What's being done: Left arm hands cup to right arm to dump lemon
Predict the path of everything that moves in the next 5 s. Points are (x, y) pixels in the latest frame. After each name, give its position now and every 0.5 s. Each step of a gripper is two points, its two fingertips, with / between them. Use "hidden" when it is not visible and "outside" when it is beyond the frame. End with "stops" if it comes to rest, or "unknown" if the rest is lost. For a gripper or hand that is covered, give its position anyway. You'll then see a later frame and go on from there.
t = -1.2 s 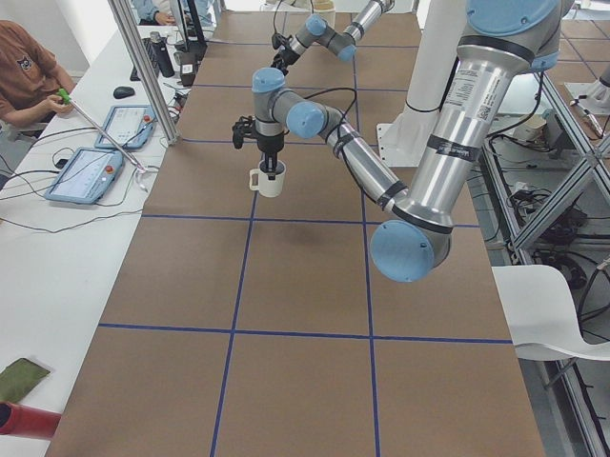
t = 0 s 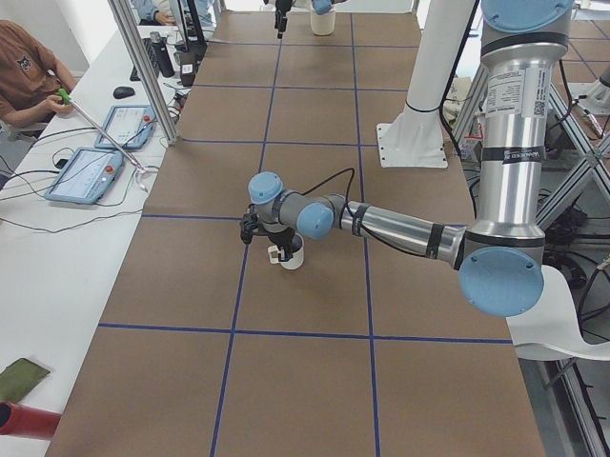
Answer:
robot's left gripper: (290, 257)/(290, 256) (290, 264)/(291, 251) (269, 272)/(275, 245) (257, 288)/(264, 259) (254, 295)/(261, 265) (253, 294)/(260, 265) (251, 296)/(261, 267) (255, 311)/(265, 280) (258, 320)/(268, 289) (261, 319)/(271, 287) (262, 316)/(273, 285)
robot's right gripper: (283, 42)/(280, 33) (285, 41)/(283, 32) (289, 37)/(287, 29) (295, 25)/(292, 16) (304, 22)/(302, 14) (305, 21)/(303, 13) (308, 21)/(306, 13) (305, 20)/(303, 12) (301, 18)/(299, 11) (302, 18)/(300, 11) (309, 19)/(306, 11)

